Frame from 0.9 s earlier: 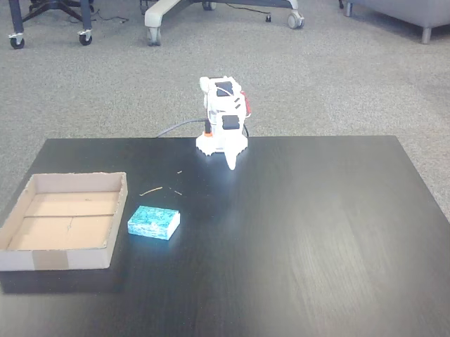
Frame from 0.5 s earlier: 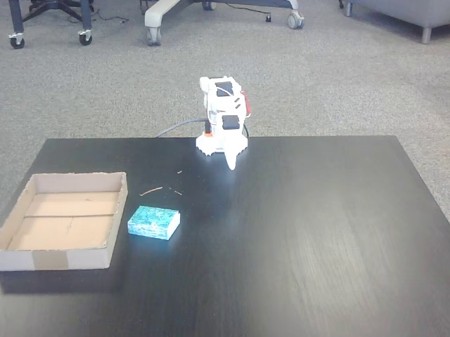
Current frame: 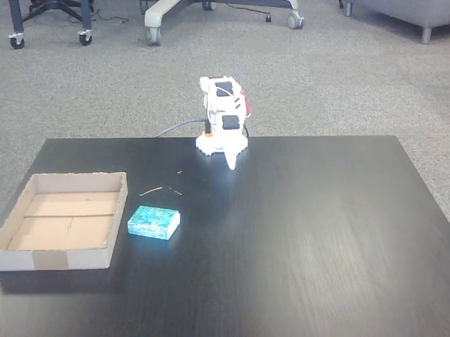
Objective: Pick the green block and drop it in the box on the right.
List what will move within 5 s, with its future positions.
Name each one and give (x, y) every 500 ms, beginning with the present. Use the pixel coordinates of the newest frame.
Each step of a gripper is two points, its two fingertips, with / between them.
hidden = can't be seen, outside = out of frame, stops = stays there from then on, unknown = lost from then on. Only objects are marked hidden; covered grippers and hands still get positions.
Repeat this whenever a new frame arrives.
green and white block: (154, 223) (154, 223) (154, 223) (154, 223) (157, 202) (164, 149) (88, 183) (72, 206) (71, 214) stops
white robot gripper: (232, 169)/(231, 166) (201, 163)/(203, 160) (153, 187)/(176, 186) (131, 212)/(159, 206) (145, 206)/(161, 195) (153, 150)/(166, 146) (75, 181)/(93, 178) (136, 154)/(150, 152) (231, 167)/(231, 164) (233, 170)/(233, 167) (233, 170)/(233, 167)

